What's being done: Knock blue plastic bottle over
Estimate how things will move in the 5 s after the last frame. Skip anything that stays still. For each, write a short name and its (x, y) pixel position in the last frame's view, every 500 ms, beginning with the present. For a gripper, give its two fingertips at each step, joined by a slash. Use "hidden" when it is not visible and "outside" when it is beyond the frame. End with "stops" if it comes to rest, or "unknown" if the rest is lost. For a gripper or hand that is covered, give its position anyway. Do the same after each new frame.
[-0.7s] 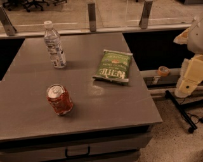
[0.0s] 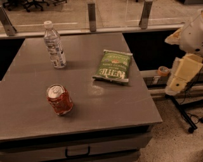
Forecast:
clear plastic water bottle: (55, 47) (55, 47) (55, 47) (55, 47) (55, 47) (55, 47) (55, 47) (54, 47) (53, 46) (51, 44) (54, 39)
robot gripper with yellow fingers: (170, 92)/(166, 41) (144, 87)/(144, 40) (118, 81)/(122, 40) (113, 79)/(120, 39) (93, 68)/(102, 33) (74, 64)/(86, 32) (62, 62)/(77, 33) (54, 59)/(69, 34) (48, 54)/(58, 36) (43, 50)/(50, 36) (49, 47)/(53, 33)

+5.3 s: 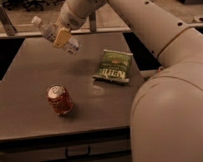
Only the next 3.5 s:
clear plastic water bottle: (58, 37) (63, 43) (64, 49) (66, 54) (67, 59) (66, 62) stops
robot gripper with yellow fingers: (56, 47)/(56, 32) (63, 52)/(62, 37) (66, 59)/(65, 44) (68, 63)/(66, 48) (70, 68)/(66, 47) (72, 70)/(67, 43) (75, 66)/(70, 38) (80, 55)/(83, 21)

